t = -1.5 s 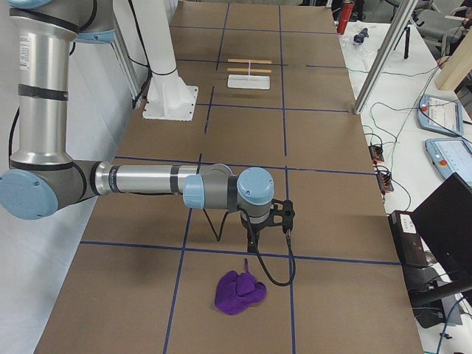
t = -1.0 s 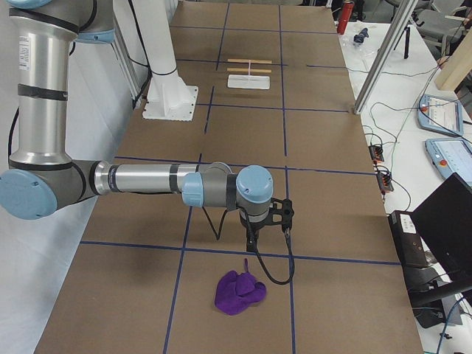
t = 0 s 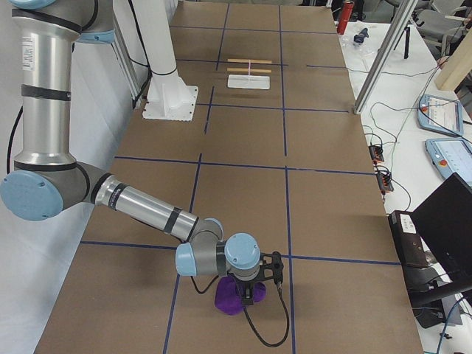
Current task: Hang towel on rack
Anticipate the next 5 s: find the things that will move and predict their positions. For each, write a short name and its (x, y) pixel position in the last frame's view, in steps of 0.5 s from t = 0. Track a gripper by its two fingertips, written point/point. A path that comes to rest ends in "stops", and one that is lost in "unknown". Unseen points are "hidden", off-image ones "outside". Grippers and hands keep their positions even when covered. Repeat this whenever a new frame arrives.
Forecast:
purple towel: (239, 291) (239, 292) (239, 293) (255, 277) (294, 230) (328, 169) (326, 128) (303, 106) (279, 85) (269, 76) (264, 73)
robot's left gripper: outside outside outside outside outside outside/(286, 2) (295, 9)/(296, 9) (294, 24)/(299, 19) (282, 44)/(288, 37) (273, 53)/(277, 45) (271, 60)/(274, 52)
robot's right gripper: (249, 268)/(250, 295) (240, 280)/(241, 308) (238, 285)/(240, 301) (250, 278)/(250, 281) (296, 226)/(298, 228) (328, 165)/(330, 167) (323, 121)/(324, 123) (296, 92)/(297, 94) (275, 80)/(276, 81) (263, 73)/(264, 74) (261, 71)/(262, 72)

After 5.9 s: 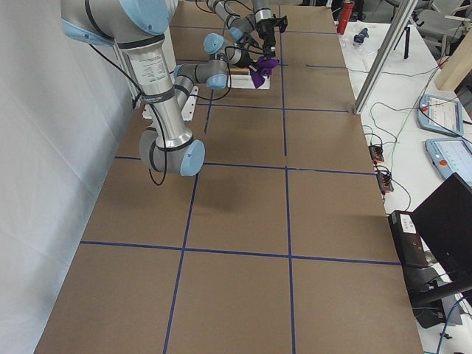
purple towel: (263, 71) (263, 70) (264, 74) (266, 78) (267, 83) (267, 79) (267, 74) (260, 72) (253, 70) stops
robot's left gripper: (270, 65)/(273, 59) (269, 67)/(272, 61) (270, 67)/(270, 66) (270, 66)/(270, 66) (272, 65)/(272, 65) (275, 62)/(276, 61) (275, 56)/(275, 55) (271, 48)/(271, 48) (260, 46)/(261, 46) stops
robot's right gripper: (259, 69)/(260, 70) (259, 68)/(260, 69) (258, 67)/(259, 68) (255, 65)/(258, 68) (242, 64)/(252, 74) (233, 82)/(243, 93) (240, 109)/(249, 122) (255, 137)/(265, 152) (265, 161)/(276, 177) (265, 165)/(276, 183) (265, 165)/(276, 183)

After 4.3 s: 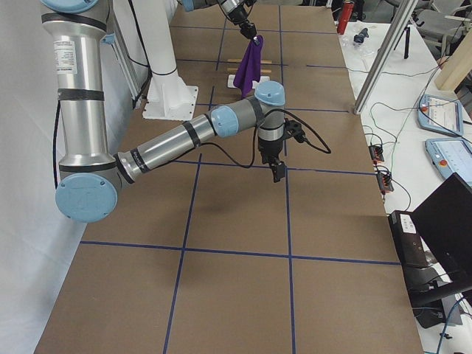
robot's left gripper: (258, 46)/(259, 46) (258, 47)/(258, 47) (258, 46)/(259, 46) (260, 50)/(260, 51) (260, 51)/(261, 52) (261, 42)/(264, 50) (273, 26)/(275, 37) (284, 14)/(282, 26) outside/(283, 8) outside/(272, 1) outside
robot's right gripper: (265, 164)/(276, 181) (265, 165)/(276, 183) (266, 165)/(276, 183) (266, 165)/(276, 183) (266, 167)/(276, 185) (266, 176)/(275, 195) (266, 185)/(271, 206) (266, 191)/(271, 212) (265, 194)/(269, 216) (262, 200)/(262, 225) (257, 210)/(256, 235)

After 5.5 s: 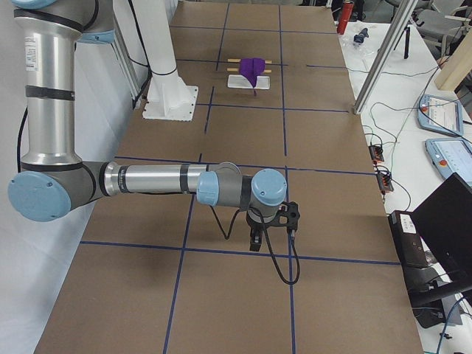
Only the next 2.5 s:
robot's right gripper: (256, 218)/(254, 244) (261, 218)/(259, 243) (265, 217)/(263, 243) (265, 218)/(263, 244) stops

